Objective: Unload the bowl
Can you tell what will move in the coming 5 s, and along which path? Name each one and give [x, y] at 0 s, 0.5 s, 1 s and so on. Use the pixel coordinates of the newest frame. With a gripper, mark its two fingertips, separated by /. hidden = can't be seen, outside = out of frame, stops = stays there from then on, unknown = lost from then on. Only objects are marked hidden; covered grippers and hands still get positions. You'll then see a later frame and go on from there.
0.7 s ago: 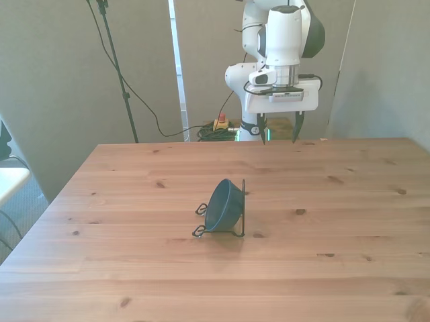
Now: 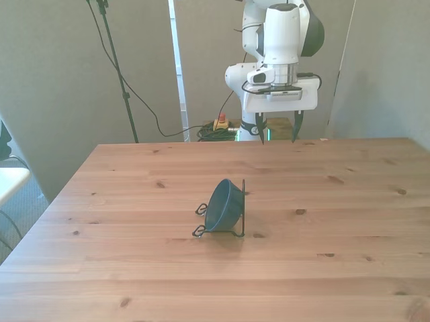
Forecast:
blue bowl: [224, 205] [224, 205] [224, 205] [224, 205] [224, 205] [224, 205] [224, 205] [224, 205] [223, 206] [221, 189] [219, 169]
gripper: [265, 141]/[292, 140] [248, 141]/[279, 139] [235, 152]/[268, 144] [208, 159]/[240, 148] [216, 180]/[245, 163] [221, 196]/[247, 175] [226, 195]/[249, 172] [232, 195]/[243, 183] [233, 189]/[235, 187] [236, 181]/[236, 181] [234, 155]/[234, 155]

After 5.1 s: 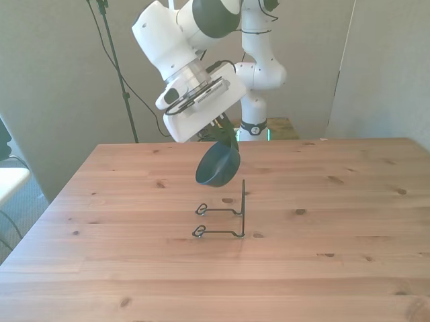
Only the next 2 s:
blue bowl: [218, 164] [238, 142] [251, 156] [252, 162] [253, 165]
gripper: [236, 148]/[236, 148] [257, 134]/[257, 134] [271, 152]/[271, 152] [271, 161]/[271, 161] [270, 164]/[274, 163]

